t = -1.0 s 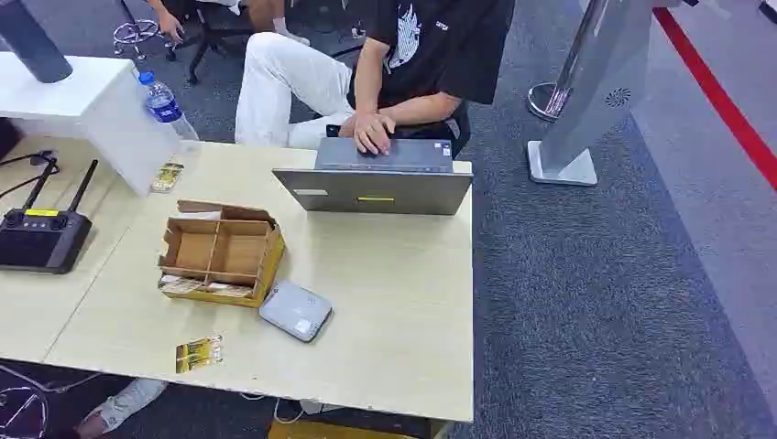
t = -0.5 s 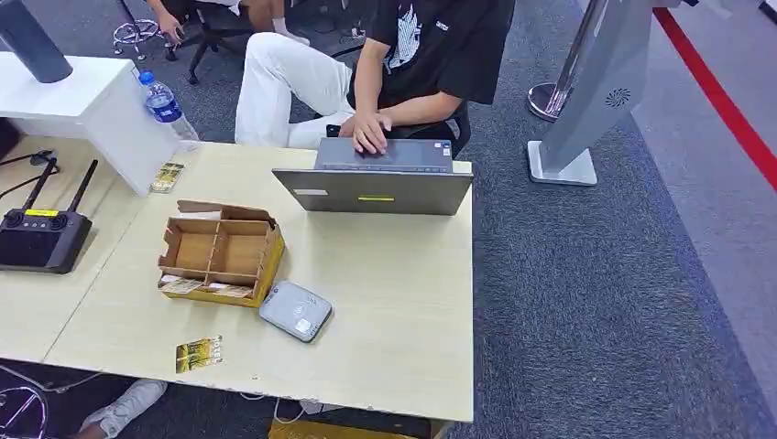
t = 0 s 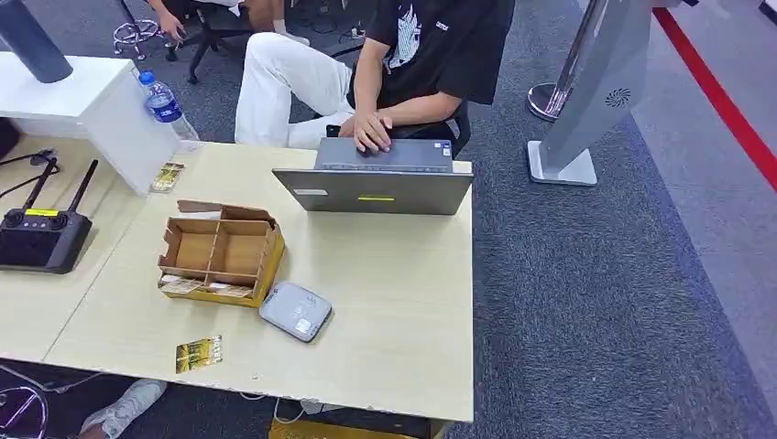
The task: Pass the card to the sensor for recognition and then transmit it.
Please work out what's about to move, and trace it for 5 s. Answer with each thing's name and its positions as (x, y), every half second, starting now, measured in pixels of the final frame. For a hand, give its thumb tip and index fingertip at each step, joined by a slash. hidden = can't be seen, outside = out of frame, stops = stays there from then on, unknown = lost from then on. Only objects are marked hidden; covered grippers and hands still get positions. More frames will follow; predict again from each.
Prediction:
yellow printed card: (168, 177) (168, 177) (168, 177) (168, 177) (168, 176) (172, 169) (195, 165) (214, 220) (217, 243) (220, 263) (225, 273)
grey robot hand: outside outside outside (93, 331)/(31, 313) (113, 294)/(70, 231) (171, 276)/(138, 202) (186, 274)/(175, 203) (191, 274)/(182, 207) (206, 276)/(200, 227) (219, 278)/(217, 247) (229, 281)/(227, 263)
human hand on the left: (390, 126)/(387, 149) (391, 124)/(388, 149) (390, 123)/(388, 148) (351, 132)/(344, 153) (191, 169)/(164, 169) (171, 158)/(160, 160) (190, 159)/(173, 161) (218, 205)/(200, 213) (220, 231)/(204, 233) (241, 231)/(229, 230) (337, 129)/(336, 139)
human hand on the right: (341, 127)/(339, 137) (341, 127)/(339, 137) (341, 127)/(339, 137) (340, 128)/(338, 137) (337, 128)/(334, 137) (333, 127)/(330, 137) (333, 127)/(330, 137) (333, 127)/(330, 137) (333, 127)/(330, 137) (331, 126)/(330, 136) (325, 117)/(326, 132)

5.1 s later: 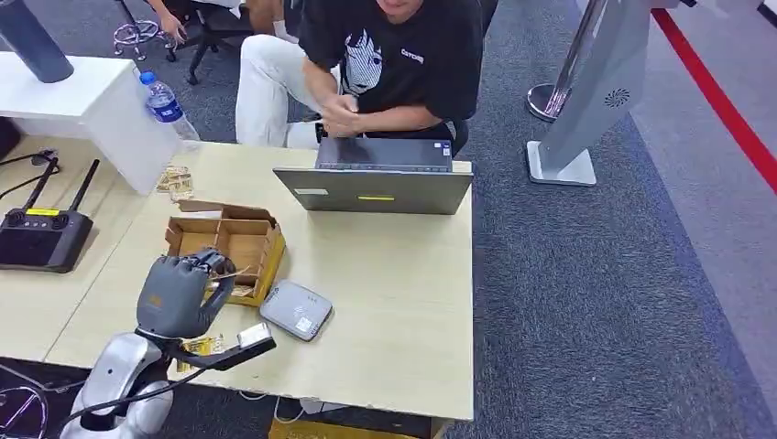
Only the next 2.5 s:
yellow printed card: (226, 275) (253, 291) (281, 306) (294, 313) (236, 224) (209, 186)
brown and white printed card: (231, 290) hidden hidden hidden (231, 359) (231, 359)
grey robot hand: (231, 281)/(229, 267) (260, 296)/(260, 282) (290, 310)/(290, 297) (301, 318)/(300, 304) (246, 230)/(244, 217) (217, 192)/(210, 179)
human hand on the left: (356, 109)/(357, 121) (373, 116)/(376, 131) (391, 122)/(396, 141) (396, 124)/(399, 143) (261, 147)/(255, 153) (214, 182)/(198, 186)
human hand on the right: (324, 115)/(325, 131) (329, 121)/(329, 134) (334, 126)/(332, 137) stops
bystander's hand: (185, 32)/(178, 42) (184, 32)/(178, 42) (183, 32)/(177, 42) (197, 4)/(192, 8) outside outside

